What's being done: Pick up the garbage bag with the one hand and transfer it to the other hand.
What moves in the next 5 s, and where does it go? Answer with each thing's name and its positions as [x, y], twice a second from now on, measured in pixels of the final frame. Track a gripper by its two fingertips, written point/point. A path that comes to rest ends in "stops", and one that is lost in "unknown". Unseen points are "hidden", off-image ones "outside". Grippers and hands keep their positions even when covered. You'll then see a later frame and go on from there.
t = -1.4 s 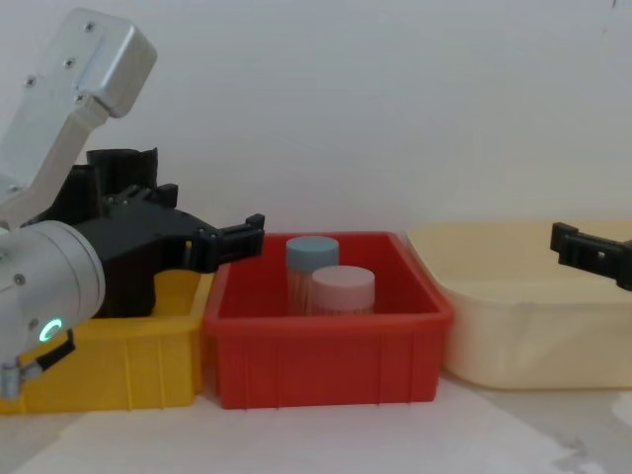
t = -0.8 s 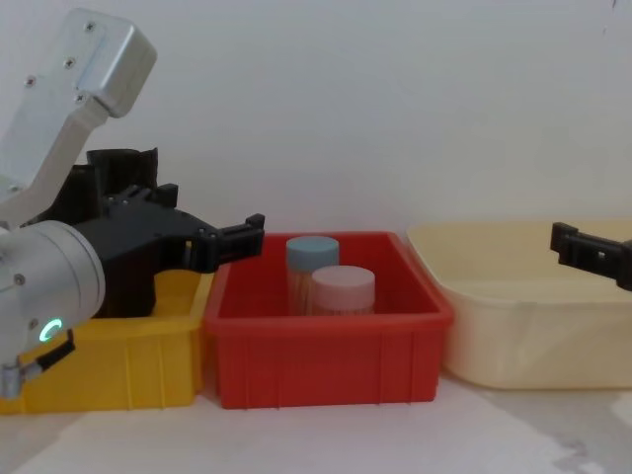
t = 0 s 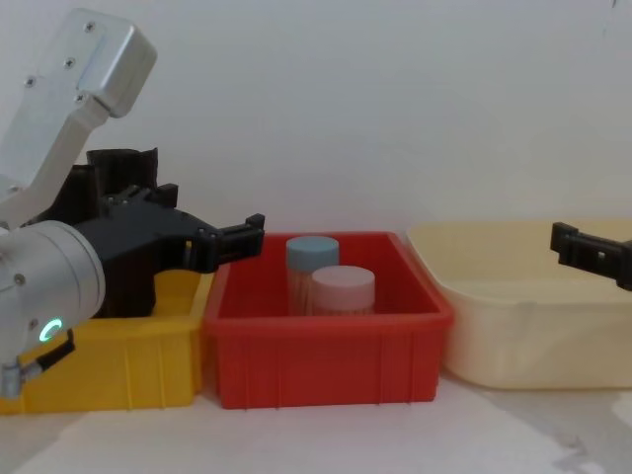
right gripper: [557, 241]/[630, 222] [555, 241]/[630, 222] [552, 241]/[630, 222] [528, 241]/[610, 221] [470, 242]/[551, 221] [411, 254]/[481, 229] [365, 263]/[427, 235] [341, 268]/[401, 240] [322, 279]/[382, 250] [311, 284]/[364, 258] [309, 284]/[353, 262]

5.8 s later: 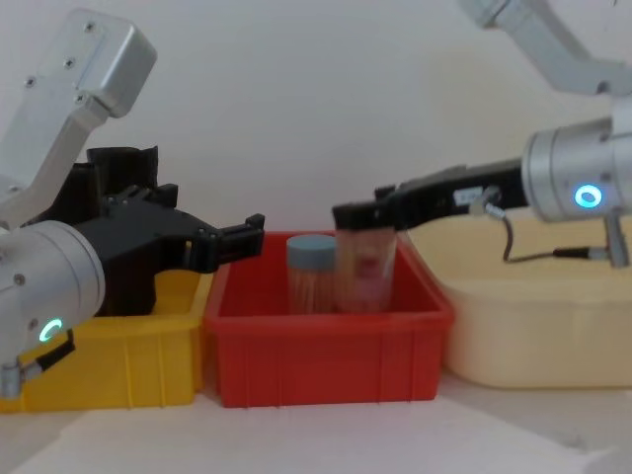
pink-lidded toothpick jar: [365, 262] [450, 182] [524, 140] [512, 211] [470, 266] [462, 272] stops
left gripper: [259, 236]/[172, 198] [259, 236]/[172, 198] [259, 236]/[172, 198] [259, 236]/[172, 198] [259, 236]/[172, 198] [260, 237]/[173, 198] [232, 251]/[148, 213] [167, 270]/[89, 235] [123, 264]/[48, 236] [94, 243]/[21, 223] [85, 230]/[16, 212]
right gripper: [337, 217]/[376, 199] [425, 138]/[467, 121] [500, 97]/[544, 81] [489, 167]/[535, 150] [463, 208]/[521, 184] [458, 218]/[517, 193] [455, 222]/[514, 196] stops

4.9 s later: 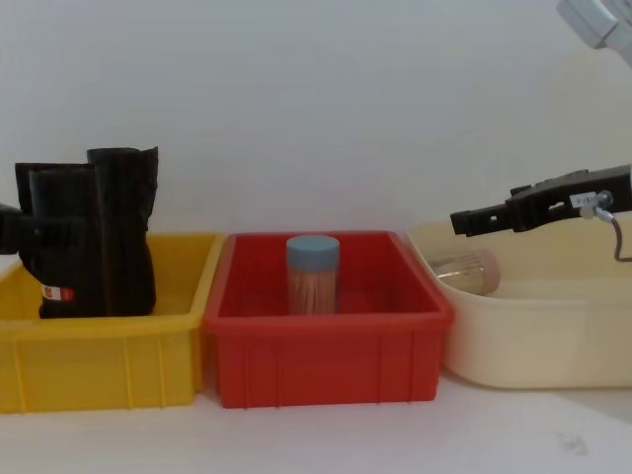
black garbage bag roll with label: [71, 269] [71, 269] [71, 269] [83, 248] [94, 228] [127, 176] [208, 130] [281, 129] [321, 126] [336, 121] [334, 119]
left gripper: [82, 232]/[12, 213] [97, 220]/[35, 204] [113, 216]/[84, 205] [120, 193]/[94, 184] [128, 169]/[104, 162] [156, 113]/[135, 109] [235, 65]/[217, 63] [313, 67]/[298, 66] [355, 68]/[342, 67] [370, 65]/[356, 64] [374, 64]/[360, 63]
right gripper: [454, 223]/[513, 198] [454, 223]/[513, 198] [454, 223]/[513, 198] [454, 223]/[513, 198] [454, 223]/[513, 198] [454, 223]/[513, 198] [454, 223]/[513, 198] [454, 223]/[513, 198] [442, 216]/[500, 192] [400, 188]/[458, 169] [349, 160]/[406, 148]

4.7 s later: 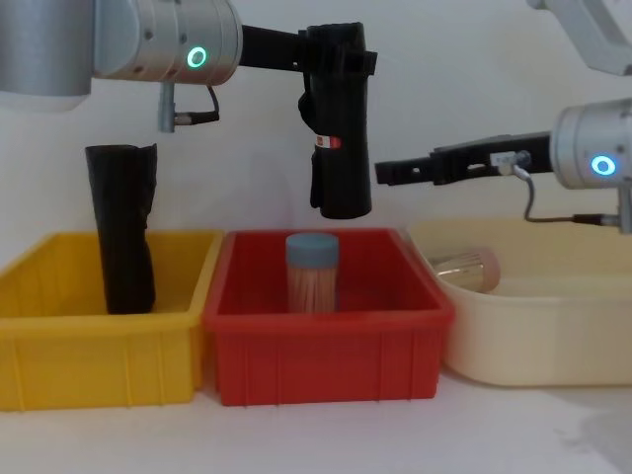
black garbage bag roll with label: [339, 120] [331, 118] [330, 118] [328, 118] [326, 118] [324, 118] [333, 116] [382, 120] [469, 143] [558, 219] [557, 285]
left gripper: [373, 64]/[359, 63] [374, 63]/[360, 62] [375, 63]/[362, 62] [376, 63]/[362, 62] [376, 63]/[362, 62] [376, 63]/[362, 62] [381, 64]/[359, 62] [390, 65]/[353, 60] stops
right gripper: [378, 173]/[436, 157] [329, 152]/[386, 141] [305, 147]/[358, 138] [285, 143]/[334, 135] [274, 142]/[318, 135] [276, 144]/[307, 138] [287, 144]/[311, 139] [339, 148]/[364, 143] [429, 170]/[454, 163] [519, 208]/[557, 198] [547, 231]/[604, 213]

